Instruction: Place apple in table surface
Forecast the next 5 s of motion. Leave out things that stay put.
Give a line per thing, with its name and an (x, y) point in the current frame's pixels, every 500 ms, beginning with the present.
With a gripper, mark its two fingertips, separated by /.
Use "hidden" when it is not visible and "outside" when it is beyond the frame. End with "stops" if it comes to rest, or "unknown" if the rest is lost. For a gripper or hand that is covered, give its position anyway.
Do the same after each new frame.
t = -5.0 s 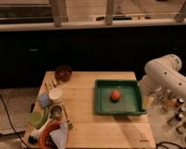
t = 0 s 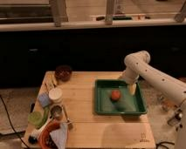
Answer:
robot's right gripper: (130, 97)/(118, 82) (130, 96)/(117, 83) (131, 96)/(117, 84) (131, 96)/(116, 84) (130, 96)/(116, 85) (130, 97)/(115, 86) (129, 97)/(114, 87) (129, 98)/(114, 88) (129, 98)/(114, 89) (130, 99)/(114, 89) (130, 99)/(115, 90)

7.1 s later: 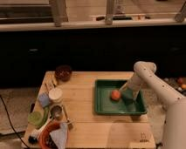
robot's right gripper: (132, 101)/(119, 93) (132, 101)/(120, 94) (129, 99)/(125, 96) (130, 95)/(129, 94) (134, 97)/(126, 93) (137, 99)/(123, 92) (137, 99)/(120, 90) (132, 98)/(115, 89) (127, 98)/(111, 91) (125, 100)/(108, 94) (121, 100)/(108, 95)

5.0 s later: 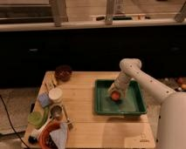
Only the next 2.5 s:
red apple: (116, 95) (116, 95) (116, 94) (117, 92) (116, 92) (115, 91)
robot's right gripper: (121, 100)/(108, 95) (116, 98)/(112, 97) (115, 97)/(114, 97) (115, 96)/(114, 95) (114, 95)/(113, 95) (113, 95)/(112, 94)

